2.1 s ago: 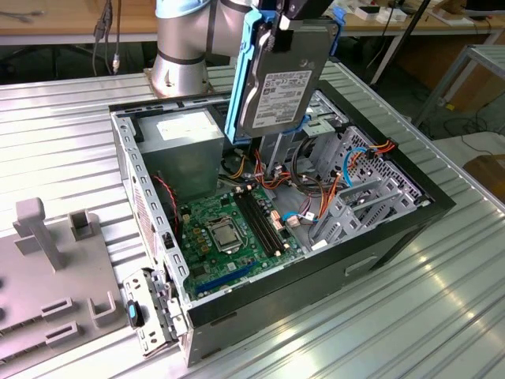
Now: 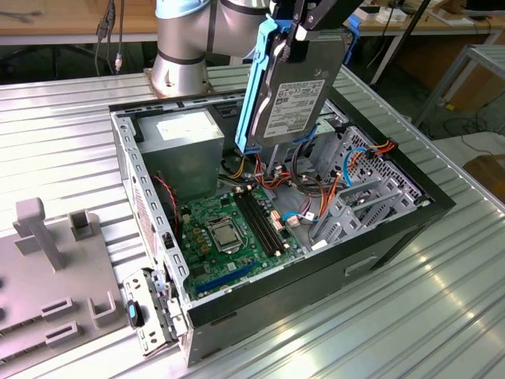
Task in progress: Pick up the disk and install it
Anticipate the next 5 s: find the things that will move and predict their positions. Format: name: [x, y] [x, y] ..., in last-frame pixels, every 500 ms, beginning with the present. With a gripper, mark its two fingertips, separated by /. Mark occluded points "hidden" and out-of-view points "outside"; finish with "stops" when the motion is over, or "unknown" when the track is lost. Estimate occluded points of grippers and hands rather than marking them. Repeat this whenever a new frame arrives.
hard disk in blue caddy: [294, 85] [295, 85] [296, 85] [297, 84] [298, 84] [300, 85] [302, 86] [304, 86] [306, 87] stops
gripper: [279, 46]/[293, 61] [279, 46]/[293, 61] [282, 46]/[296, 61] [283, 46]/[297, 61] [285, 46]/[298, 61] [286, 47]/[300, 62] [288, 47]/[302, 62] [289, 48]/[303, 63] [292, 48]/[307, 63] stops

